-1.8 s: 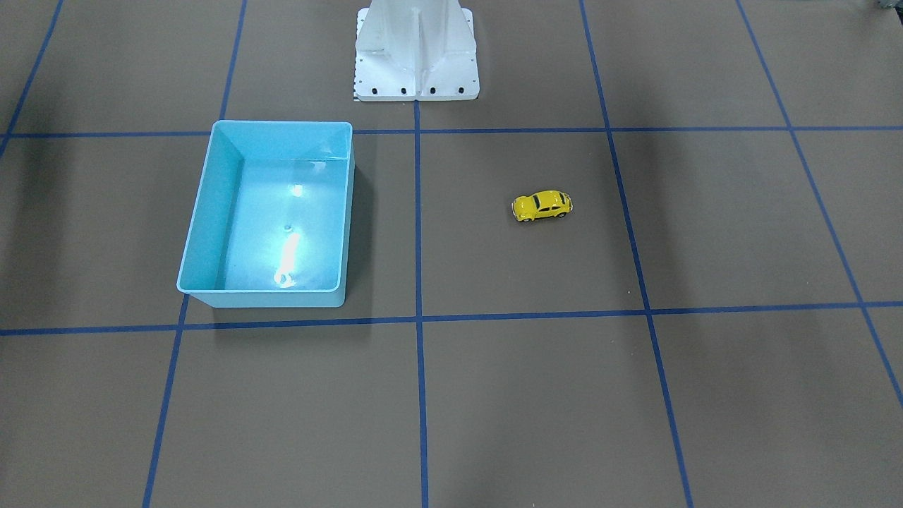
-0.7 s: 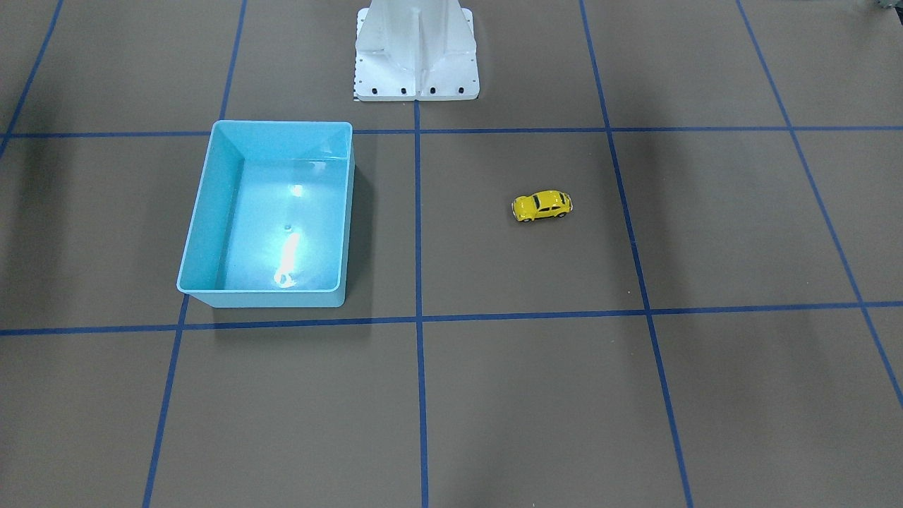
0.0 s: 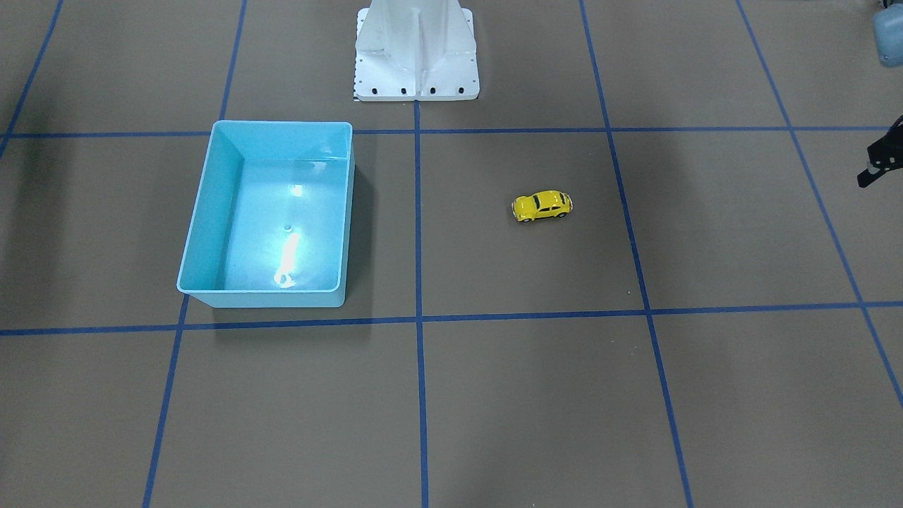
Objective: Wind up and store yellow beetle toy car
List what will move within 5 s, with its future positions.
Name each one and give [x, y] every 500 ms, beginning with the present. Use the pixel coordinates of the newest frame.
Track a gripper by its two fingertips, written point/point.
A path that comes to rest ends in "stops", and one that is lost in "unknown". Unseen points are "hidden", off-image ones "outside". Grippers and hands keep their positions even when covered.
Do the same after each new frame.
robot's left gripper: outside/[863, 184] [809, 220]/[752, 195] [698, 226]/[650, 196] [621, 221]/[589, 184] [558, 204]/[544, 165] [534, 203]/[531, 164] [530, 213]/[525, 177] [534, 223]/[525, 187] [533, 222]/[521, 183] [530, 227]/[519, 191] [528, 224]/[521, 197]

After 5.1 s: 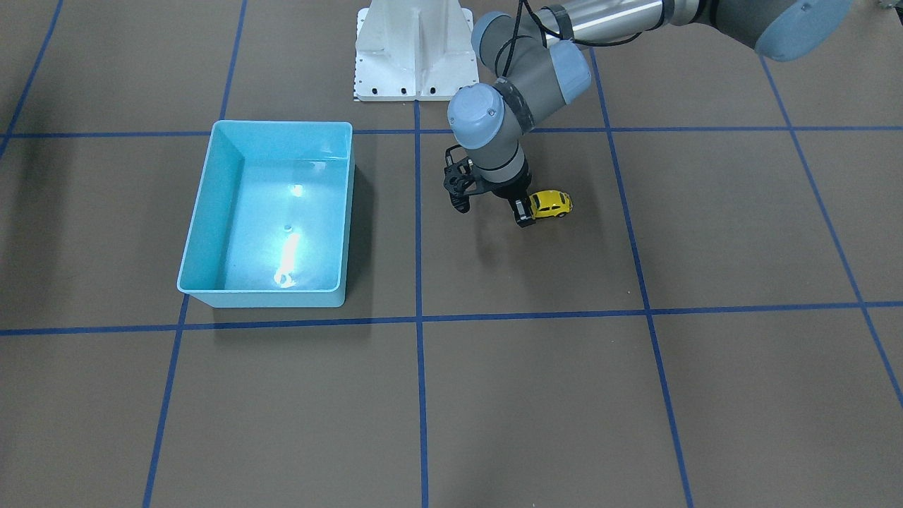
yellow beetle toy car: [542, 206] [568, 220] [592, 234] [606, 243] [619, 252] [627, 259] [625, 262] [623, 264] [626, 265] [633, 265] [640, 265]
robot's left gripper: [528, 222]/[521, 199] [537, 224]/[530, 203] [579, 251]/[571, 227] [605, 254]/[599, 229] [610, 265]/[606, 240] [612, 272]/[608, 248] [610, 274]/[606, 250] [608, 279]/[605, 255] [609, 280]/[605, 255] [612, 280]/[608, 256] [623, 279]/[619, 256]

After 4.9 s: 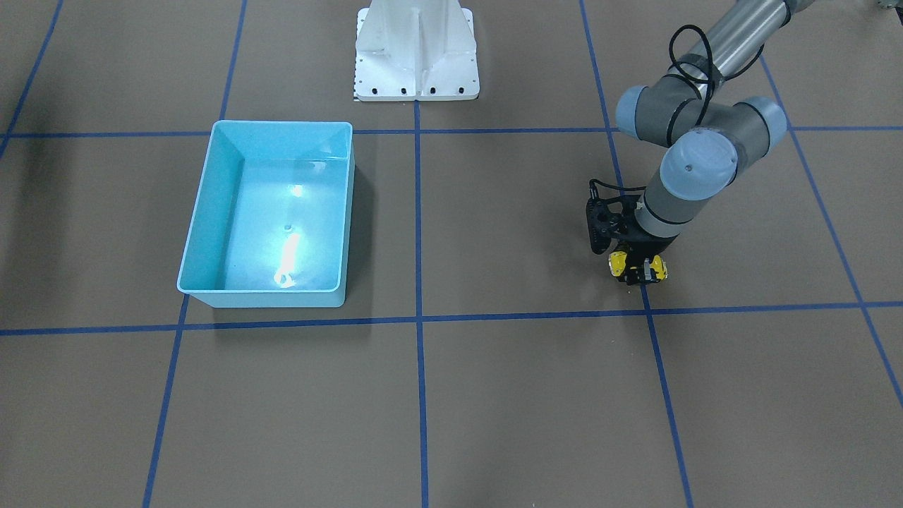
yellow beetle toy car: [638, 265] [649, 264] [659, 263] [665, 261] [672, 258] [676, 256] [680, 253] [684, 250] [687, 247] [671, 245] [599, 242]
robot's left gripper: [620, 279]/[616, 256] [634, 279]/[629, 256] [641, 277]/[636, 254] [646, 274]/[642, 251] [653, 272]/[648, 249] [657, 268]/[653, 246] [661, 266]/[656, 244] [665, 263]/[660, 241] [669, 261]/[664, 239] stops

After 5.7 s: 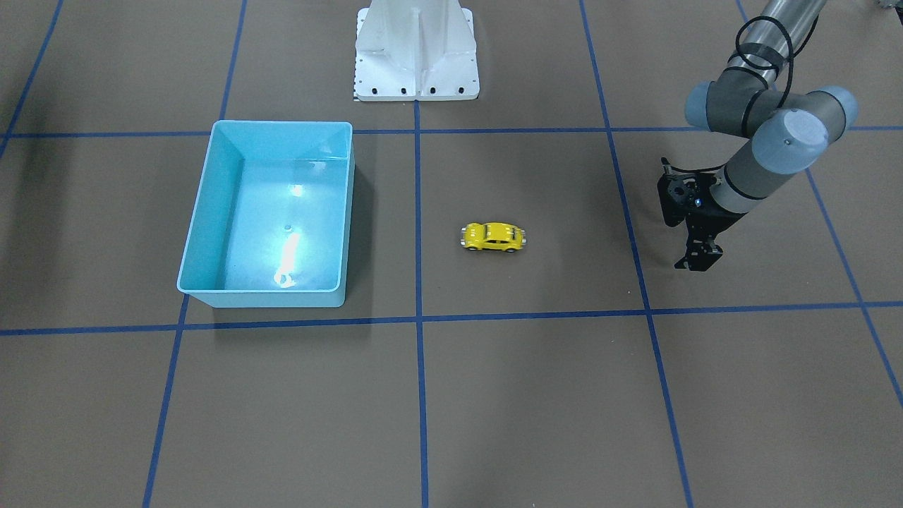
yellow beetle toy car: [492, 237] [399, 228] [390, 227] stops
robot's left gripper: [676, 266]/[667, 226] [676, 267]/[667, 226] [699, 273]/[683, 231] [760, 260]/[713, 230] [815, 236]/[761, 220] outside/[861, 197] outside stops
robot's right gripper: outside outside outside outside outside [241, 128]/[185, 174] [325, 113]/[310, 159] [361, 139]/[356, 183] [384, 176]/[387, 216] [387, 198]/[393, 238] [385, 212]/[391, 252]

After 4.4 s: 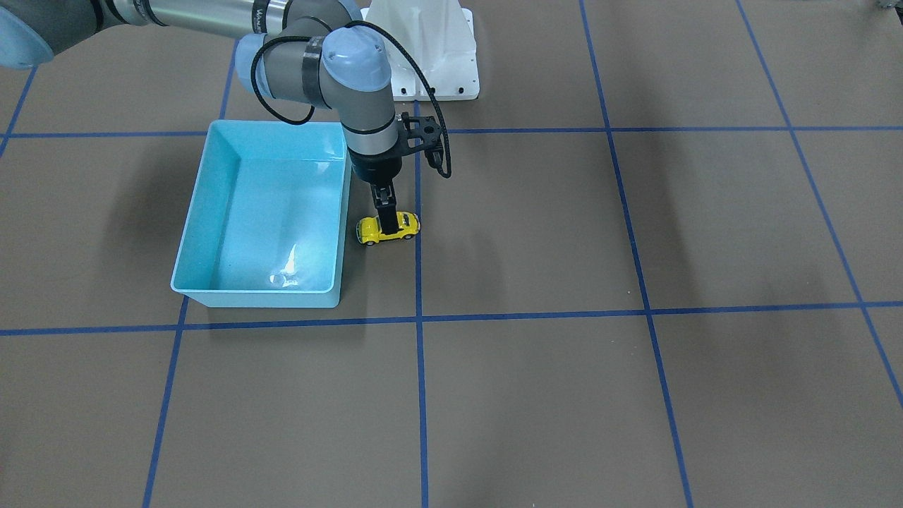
yellow beetle toy car: [388, 227] [388, 227] [388, 229] [388, 231] [388, 233] [388, 233] [364, 221] [320, 198] [289, 191] [284, 212] [280, 233]
robot's right gripper: [387, 195]/[393, 234] [385, 209]/[391, 248] [387, 218]/[392, 257] [390, 214]/[396, 253] [391, 214]/[397, 252] [389, 218]/[393, 250] [420, 201]/[423, 221] [374, 162]/[374, 185] [264, 189]/[264, 212] [270, 227]/[271, 248] [281, 215]/[281, 246]

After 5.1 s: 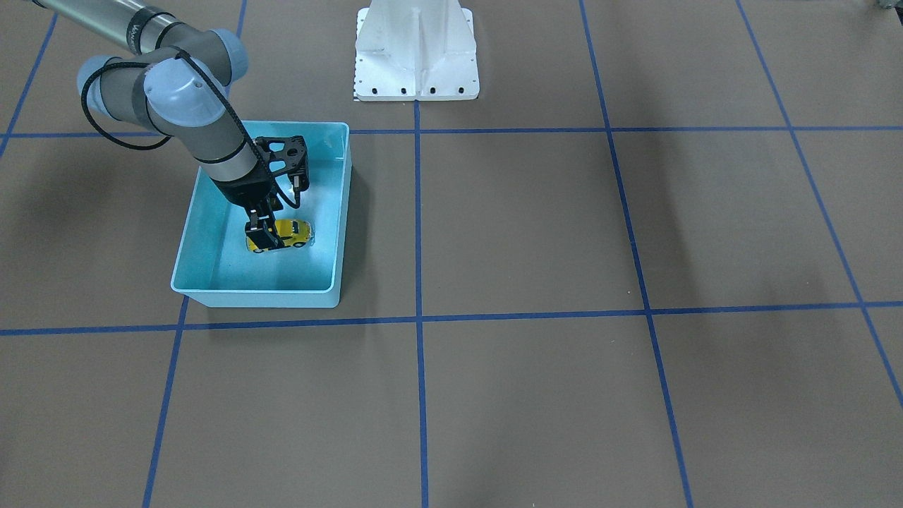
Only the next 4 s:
robot's right gripper: [280, 212]/[280, 246] [237, 165]/[212, 217] [38, 229]/outside outside outside outside outside outside outside

